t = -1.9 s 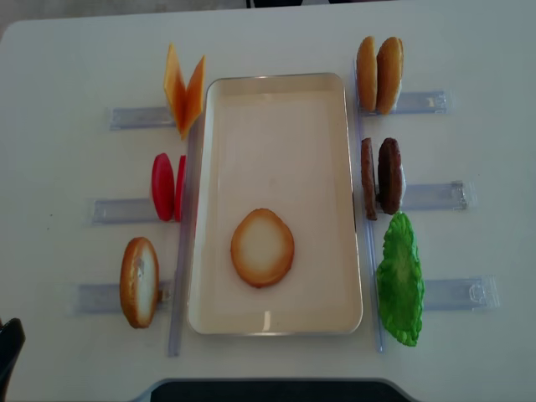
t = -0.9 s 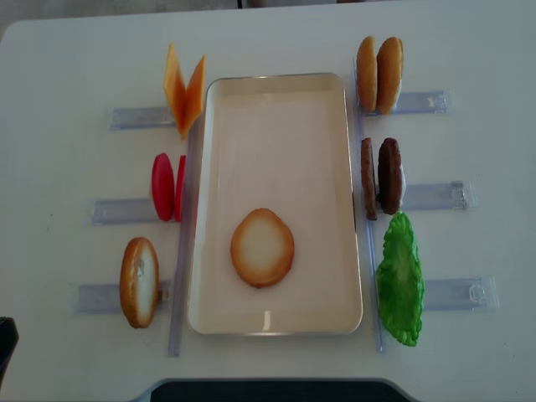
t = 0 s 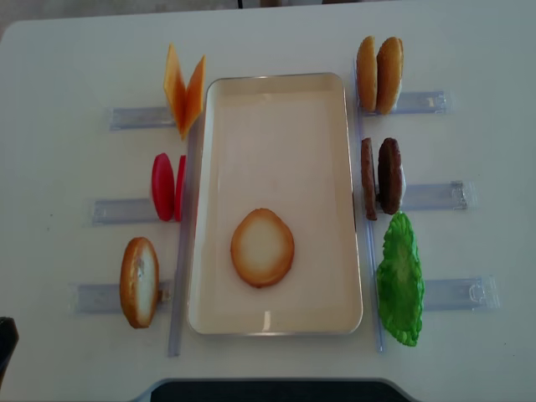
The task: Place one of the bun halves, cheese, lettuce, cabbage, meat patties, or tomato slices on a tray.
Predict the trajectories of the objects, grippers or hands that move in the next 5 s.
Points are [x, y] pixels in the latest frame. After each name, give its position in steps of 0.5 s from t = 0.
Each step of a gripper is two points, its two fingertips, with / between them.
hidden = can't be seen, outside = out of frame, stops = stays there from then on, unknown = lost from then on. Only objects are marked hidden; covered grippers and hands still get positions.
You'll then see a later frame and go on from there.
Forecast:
right gripper: outside outside outside outside outside outside [492, 250]/[516, 265] [464, 265]/[486, 280] [410, 268]/[431, 285] [365, 244]/[387, 263] [360, 248]/[381, 267]

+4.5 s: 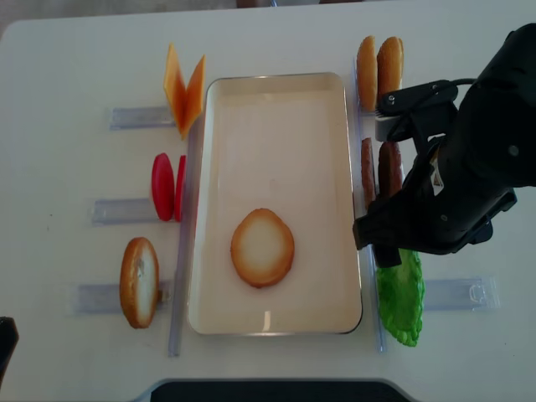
green lettuce leaf: [403, 270] [403, 270] [403, 270] [403, 270] [403, 270] [403, 270] [402, 268] [410, 244] [392, 211] [365, 169] [339, 177]
right gripper: [363, 243]/[385, 262] [360, 249]/[381, 267] [360, 247]/[386, 265] [368, 249]/[404, 265] [376, 250]/[409, 264] [390, 253]/[409, 263] [394, 255]/[405, 265] [411, 225]/[419, 234] [404, 189]/[408, 198] [383, 149]/[386, 159] [351, 156]/[355, 167]

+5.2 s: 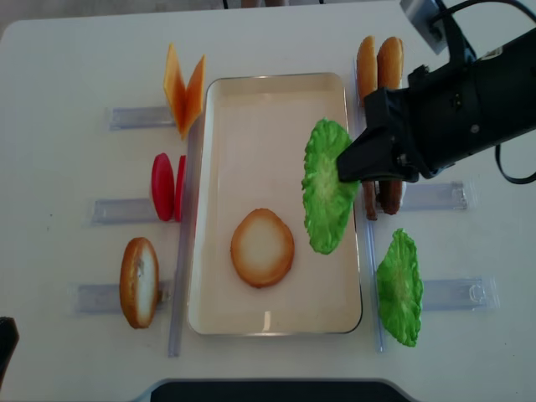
green lettuce leaf: [329, 185] [271, 213] [258, 215] [244, 226] [236, 224] [235, 229] [238, 237] [236, 242] [243, 240] [246, 241] [251, 236]
right gripper: [338, 164]/[341, 175] [277, 191]/[280, 202] [261, 195]/[264, 205] [247, 208]/[250, 218] [242, 207]/[244, 218] [241, 213]/[244, 223] [242, 221]/[245, 231] [241, 226]/[245, 236] [248, 223]/[252, 233] [251, 224]/[255, 234] [258, 218]/[262, 228]

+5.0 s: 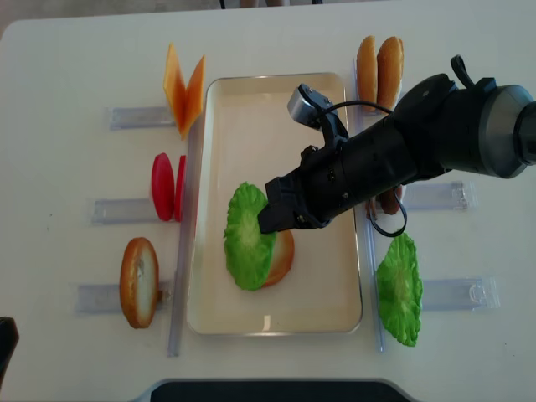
green lettuce leaf: [250, 236] [253, 236] [255, 238] [259, 241] [262, 244] stops
right gripper: [258, 218]/[261, 228] [264, 219]/[267, 229] [267, 219]/[270, 231] [262, 230]/[291, 230] [271, 229]/[300, 232] [299, 203]/[328, 209] [333, 168]/[361, 178] [367, 137]/[395, 149] [461, 81]/[478, 109] outside outside

